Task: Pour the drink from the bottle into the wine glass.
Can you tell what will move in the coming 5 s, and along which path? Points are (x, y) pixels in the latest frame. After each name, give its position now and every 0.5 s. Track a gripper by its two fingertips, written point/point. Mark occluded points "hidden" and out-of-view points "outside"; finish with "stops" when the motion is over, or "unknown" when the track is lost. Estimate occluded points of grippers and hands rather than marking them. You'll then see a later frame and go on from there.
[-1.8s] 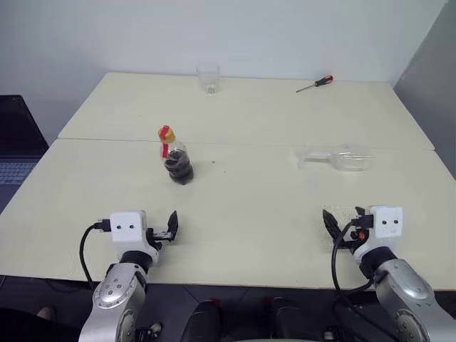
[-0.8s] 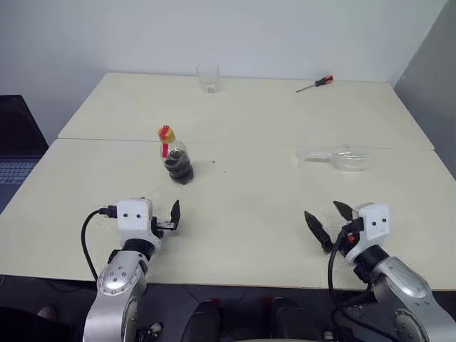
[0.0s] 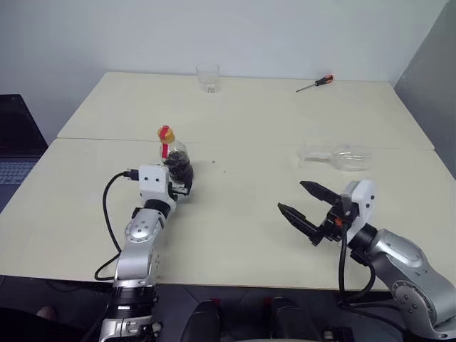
plastic bottle of dark drink: (175, 157) (175, 157) (176, 156) (178, 157) (198, 159) (218, 160) (225, 161) (224, 160) (225, 158) (227, 155) (228, 153)
yellow bottle cap with red tape: (166, 133) (166, 133) (167, 132) (169, 132) (193, 131) (216, 130) (225, 132) (223, 132) (226, 129) (228, 125) (229, 122)
left gripper: (155, 167)/(191, 166) (161, 157)/(196, 158) (164, 152)/(198, 153) (167, 152)/(194, 151) (197, 152)/(216, 158) (224, 152)/(238, 164) (234, 154)/(245, 168) (232, 152)/(244, 166) (234, 151)/(246, 164) (236, 149)/(248, 161) (238, 146)/(249, 159)
right gripper: (278, 204)/(300, 182) (271, 198)/(292, 175) (268, 197)/(288, 172) (266, 197)/(286, 171) (234, 166)/(254, 141) (207, 139)/(228, 116) (202, 129)/(222, 110) (209, 120)/(213, 116) (207, 121)/(217, 112) stops

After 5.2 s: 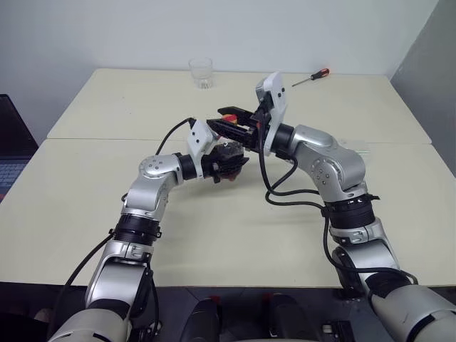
plastic bottle of dark drink: (229, 152) (231, 152) (234, 169) (237, 182) (239, 172) (233, 164) (231, 162) (233, 161) (232, 162) (233, 169) (235, 194)
yellow bottle cap with red tape: (229, 121) (231, 119) (227, 133) (227, 148) (229, 138) (224, 132) (225, 132) (227, 131) (228, 131) (231, 137) (240, 156)
left gripper: (238, 145)/(249, 158) (239, 145)/(252, 158) (251, 162)/(260, 178) (256, 174)/(264, 191) (259, 165)/(267, 181) (245, 156)/(255, 171) (238, 152)/(250, 167) (240, 153)/(252, 167) (241, 154)/(253, 168) (244, 162)/(255, 177) (248, 189)/(254, 205)
right gripper: (206, 120)/(217, 110) (209, 115)/(218, 108) (204, 138)/(206, 124) (204, 168)/(199, 142) (212, 168)/(217, 128) (212, 152)/(226, 119) (202, 140)/(222, 112) (202, 136)/(218, 114) (204, 130)/(216, 115) (210, 134)/(216, 123) (226, 158)/(225, 145)

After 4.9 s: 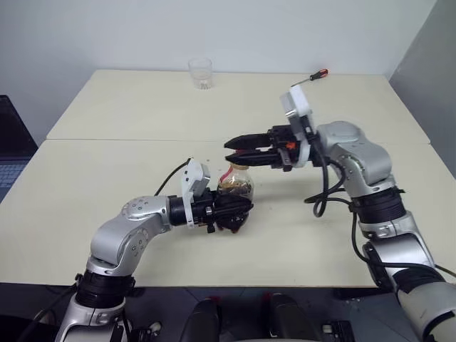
plastic bottle of dark drink: (235, 194) (236, 194) (233, 185) (233, 167) (233, 155) (235, 153) (235, 154) (235, 155) (236, 155) (236, 153) (237, 151)
yellow bottle cap with red tape: (240, 156) (241, 156) (238, 148) (237, 134) (236, 124) (238, 120) (239, 122) (239, 123) (240, 122) (241, 120) (242, 118)
left gripper: (248, 189)/(254, 205) (249, 188)/(255, 204) (245, 179)/(252, 194) (241, 162)/(251, 176) (238, 150)/(250, 163) (240, 148)/(252, 161) (240, 150)/(252, 163) (240, 151)/(252, 164) (240, 150)/(252, 163) (241, 149)/(253, 161) (242, 147)/(254, 160)
right gripper: (225, 157)/(224, 145) (230, 158)/(229, 145) (251, 138)/(252, 128) (244, 122)/(257, 111) (238, 114)/(258, 103) (230, 123)/(249, 111) (223, 123)/(243, 110) (225, 123)/(244, 110) (248, 130)/(265, 117) (244, 129)/(261, 116) (236, 127)/(253, 114)

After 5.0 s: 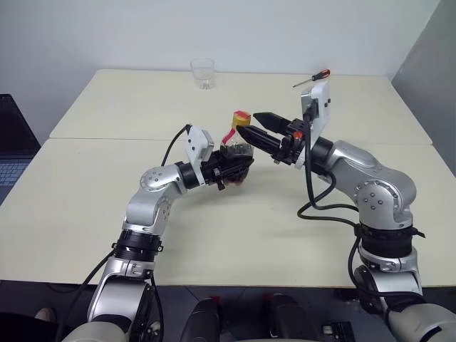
yellow bottle cap with red tape: (242, 118) (242, 118) (243, 117) (245, 117) (246, 118) (247, 117) (248, 116) (248, 115) (248, 111) (254, 113) (281, 138)
right gripper: (236, 127)/(253, 114) (226, 122)/(244, 111) (230, 119)/(248, 109) (242, 125)/(260, 113) (258, 129)/(275, 118) (254, 123)/(269, 114) (236, 117)/(251, 108) (233, 113)/(244, 106) (236, 109)/(244, 104) (241, 116)/(247, 105) (269, 140)/(275, 130)

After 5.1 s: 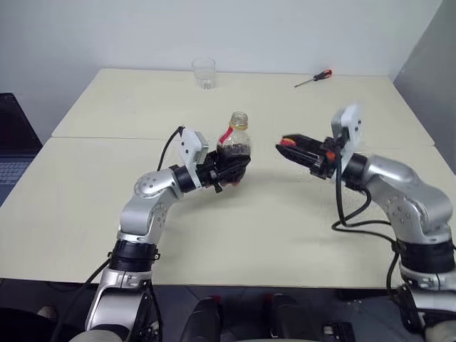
plastic bottle of dark drink: (234, 150) (230, 150) (227, 149) (216, 147) (170, 141) (125, 135) (129, 136) (134, 141) (134, 146) stops
yellow bottle cap with red tape: (288, 144) (303, 166) (319, 187) (328, 201) hidden hidden hidden hidden hidden hidden (328, 201)
left gripper: (237, 146)/(251, 158) (232, 145)/(248, 157) (227, 144)/(245, 155) (214, 143)/(234, 152) (163, 139)/(186, 143) (113, 135)/(138, 133) (121, 144)/(150, 143) (130, 158)/(165, 161) (185, 149)/(214, 167) (201, 160)/(228, 180) (205, 167)/(232, 185)
right gripper: (276, 146)/(282, 136) (291, 164)/(304, 158) (306, 182)/(326, 180) (312, 183)/(342, 179) (277, 180)/(302, 165) (242, 177)/(261, 150) (251, 174)/(273, 151) (264, 173)/(288, 154) (279, 154)/(306, 148) (290, 149)/(320, 144) (304, 150)/(333, 145)

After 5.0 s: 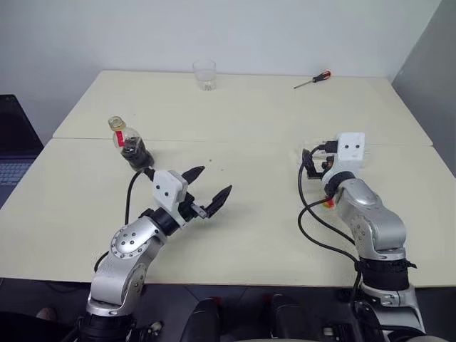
clear wine glass: (336, 155) (336, 155) (336, 155) (336, 155) (336, 155) (336, 154) (331, 148) (311, 125) (285, 114) (264, 127) (243, 141)
left gripper: (205, 167)/(232, 185) (205, 165)/(232, 183) (206, 166)/(232, 185) (207, 164)/(233, 182) (207, 163)/(234, 182) (207, 162)/(234, 181) (207, 163)/(234, 182) (203, 175)/(230, 193) (187, 184)/(217, 199) (173, 188)/(205, 199) (160, 191)/(193, 199)
right gripper: (304, 150)/(333, 145) (306, 152)/(337, 148) (318, 157)/(343, 150) (311, 152)/(333, 154) (308, 145)/(321, 161) (315, 146)/(323, 161) (312, 149)/(316, 154) (295, 136)/(301, 139) (268, 132)/(279, 133) (248, 143)/(265, 142) (228, 153)/(251, 150)

